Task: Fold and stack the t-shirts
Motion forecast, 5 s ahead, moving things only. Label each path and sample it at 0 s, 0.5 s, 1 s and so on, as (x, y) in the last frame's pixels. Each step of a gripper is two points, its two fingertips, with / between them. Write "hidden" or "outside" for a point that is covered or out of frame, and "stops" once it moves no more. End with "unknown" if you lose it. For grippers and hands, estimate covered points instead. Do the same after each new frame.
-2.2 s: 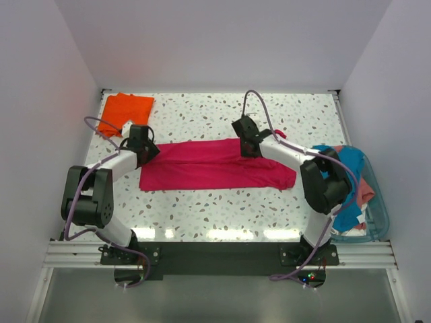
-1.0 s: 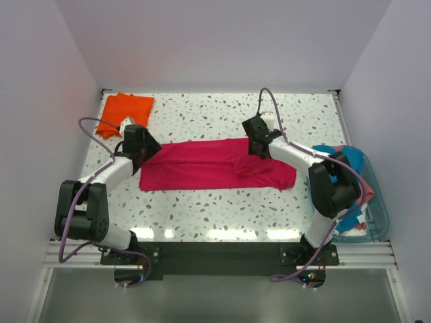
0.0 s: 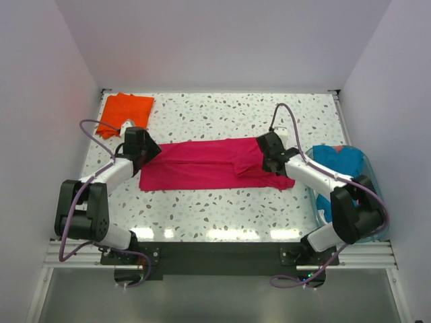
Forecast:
magenta t-shirt: (219, 164) (219, 164) (219, 164) (219, 164) (219, 164) (218, 156) (218, 158) (216, 157) (216, 156) (227, 164) (230, 166)
robot's left gripper: (151, 155)/(159, 148) (151, 152)/(161, 146) (155, 151)/(164, 146) (155, 153)/(164, 147) (158, 160)/(164, 157) (165, 172)/(167, 171) (177, 189)/(189, 184) (181, 172)/(188, 172) (188, 186)/(192, 187) (220, 203)/(225, 204) (222, 200)/(233, 202)
robot's right gripper: (271, 166)/(271, 166) (271, 172)/(277, 173) (257, 162)/(261, 163) (261, 178)/(264, 178) (258, 161)/(267, 162) (252, 135)/(261, 136) (220, 124)/(239, 119) (243, 111)/(259, 111) (244, 128)/(248, 128) (237, 126)/(248, 124) (238, 121)/(254, 118)

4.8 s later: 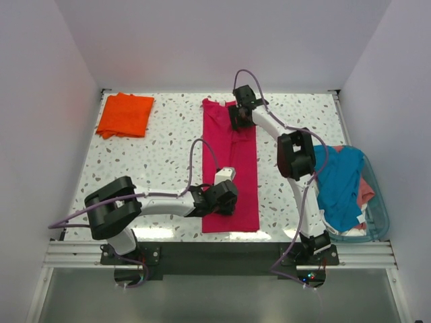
magenta t-shirt: (230, 166) (230, 166) (230, 166) (230, 166) (230, 167) (230, 170) (230, 160) (230, 151) (230, 148) stops
robot's left gripper: (226, 206)/(234, 208) (211, 193)/(223, 194) (200, 219)/(210, 220) (200, 224)/(210, 226) (207, 226)/(207, 226) (202, 234)/(202, 234) (209, 195)/(209, 195) (208, 163)/(208, 163) (205, 153)/(208, 153) (204, 149)/(208, 148) (211, 165)/(211, 165)
robot's right gripper: (237, 128)/(251, 125) (248, 121)/(260, 121) (260, 201)/(271, 201) (255, 227)/(266, 227) (256, 227)/(257, 227) (259, 234)/(259, 234) (257, 195)/(257, 195) (257, 163)/(257, 163) (254, 150)/(256, 151) (251, 147)/(254, 147) (246, 161)/(247, 161)

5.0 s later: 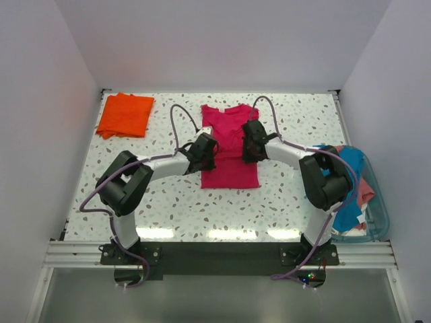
magenta t-shirt: (230, 147) (230, 147) (230, 147) (230, 147) (230, 147) (230, 147) (230, 147) (230, 147) (230, 148) (230, 159) (232, 170)
robot's left gripper: (211, 164)/(211, 164) (209, 148)/(211, 148) (203, 136)/(211, 136) (217, 159)/(224, 159) (205, 146)/(213, 145) (196, 143)/(209, 141) (191, 182)/(205, 180) (198, 185)/(209, 182) (205, 185)/(208, 184) (203, 189)/(203, 189) (199, 208)/(199, 208)
robot's right gripper: (245, 160)/(246, 160) (247, 148)/(247, 148) (250, 145)/(251, 146) (252, 153)/(255, 154) (247, 182)/(250, 182) (248, 181)/(255, 182) (256, 181)/(267, 184) (253, 185)/(262, 187) (253, 183)/(256, 184) (253, 188)/(253, 188) (258, 210)/(258, 210)

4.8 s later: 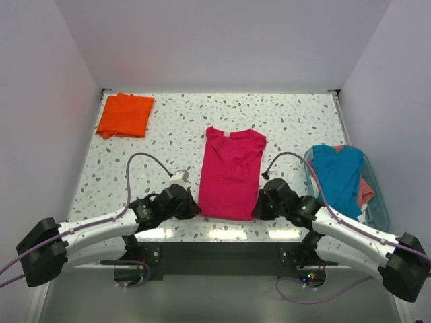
magenta t-shirt: (231, 174) (233, 165) (234, 156) (233, 146) (234, 143) (234, 143) (234, 142) (236, 142) (234, 147) (232, 152) (229, 152)
robot's left gripper: (200, 209)/(200, 209) (204, 181)/(204, 181) (212, 136)/(212, 136) (204, 125)/(210, 123) (199, 119)/(202, 118) (220, 131)/(220, 131) (212, 122)/(214, 121) (210, 123)/(211, 123) (186, 109)/(202, 104) (191, 154)/(206, 150) (208, 151)/(217, 150)
robot's right gripper: (253, 213)/(253, 213) (260, 185)/(260, 185) (262, 142)/(262, 142) (254, 129)/(260, 131) (257, 126)/(268, 128) (245, 135)/(247, 136) (242, 125)/(247, 125) (242, 123)/(248, 125) (239, 131)/(245, 133) (233, 132)/(243, 136) (233, 133)/(242, 137)

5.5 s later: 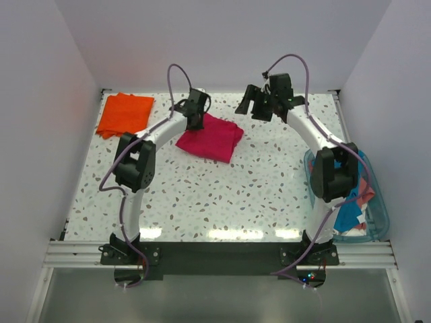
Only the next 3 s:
magenta t-shirt: (211, 138) (168, 116) (146, 106) (136, 103) (132, 106) (129, 109) (129, 110)
robot's left gripper: (194, 127)/(194, 127) (151, 103)/(151, 103) (137, 89)/(137, 89) (127, 85)/(128, 85) (98, 83)/(121, 85) (129, 98)/(153, 91) (173, 144)/(196, 144)
robot's right gripper: (236, 112)/(251, 117) (233, 109)/(250, 113) (231, 108)/(248, 112) (228, 109)/(246, 112) (229, 116)/(247, 118) (239, 127)/(261, 129) (257, 151)/(280, 152)

